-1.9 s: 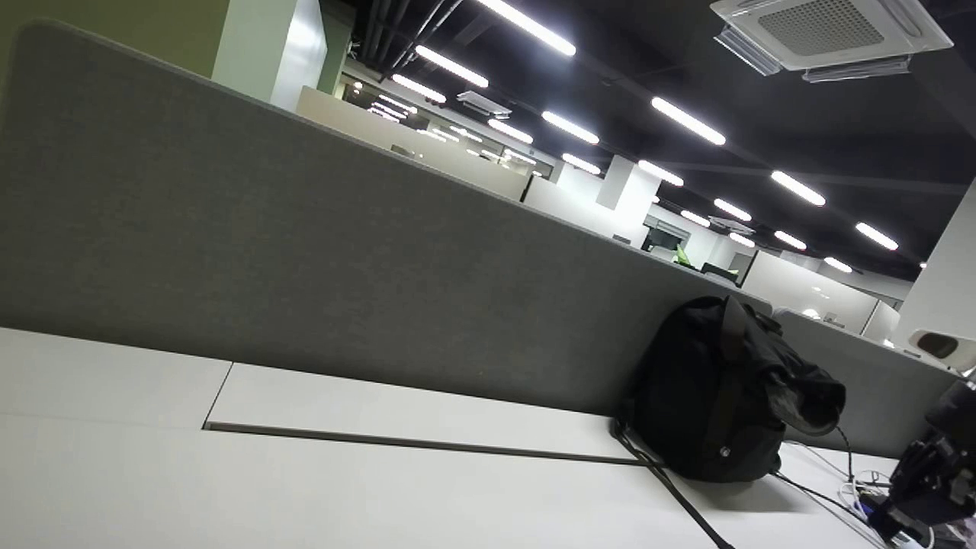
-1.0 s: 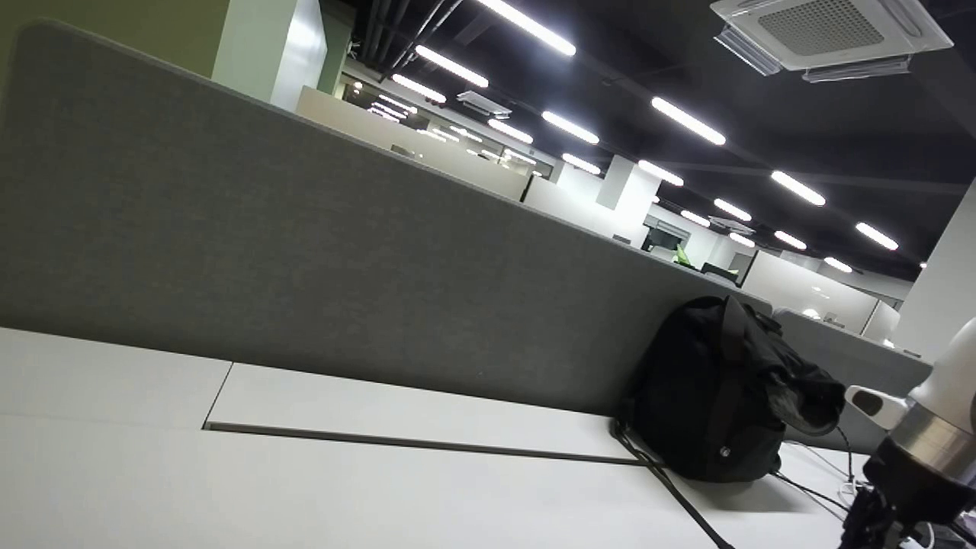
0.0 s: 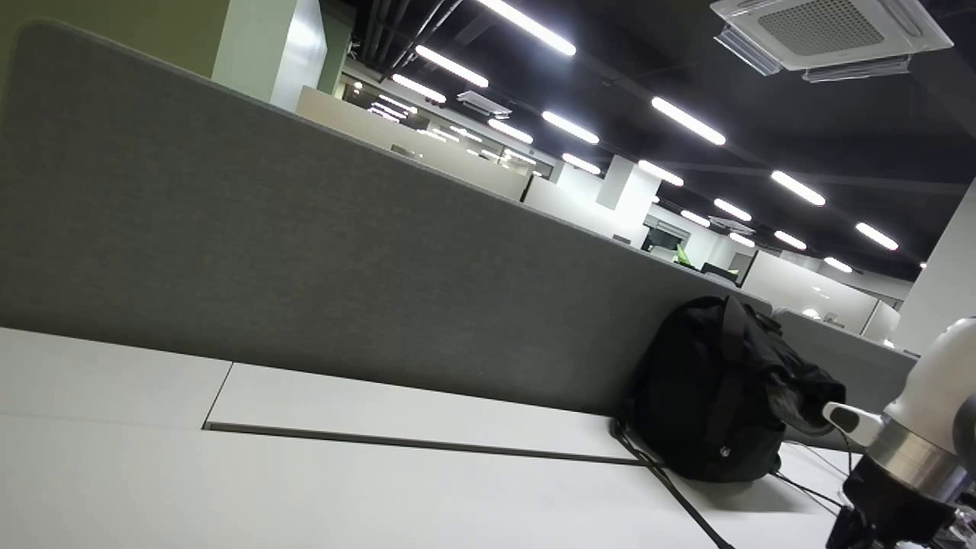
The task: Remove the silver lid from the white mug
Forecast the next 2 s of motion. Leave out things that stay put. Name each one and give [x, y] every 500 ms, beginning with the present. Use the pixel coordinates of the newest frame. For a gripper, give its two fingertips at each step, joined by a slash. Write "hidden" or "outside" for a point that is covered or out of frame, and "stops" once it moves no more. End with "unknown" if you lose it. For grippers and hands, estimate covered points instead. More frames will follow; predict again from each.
black robot gripper: outside outside outside [810, 503]/[824, 511] [861, 473]/[875, 484]

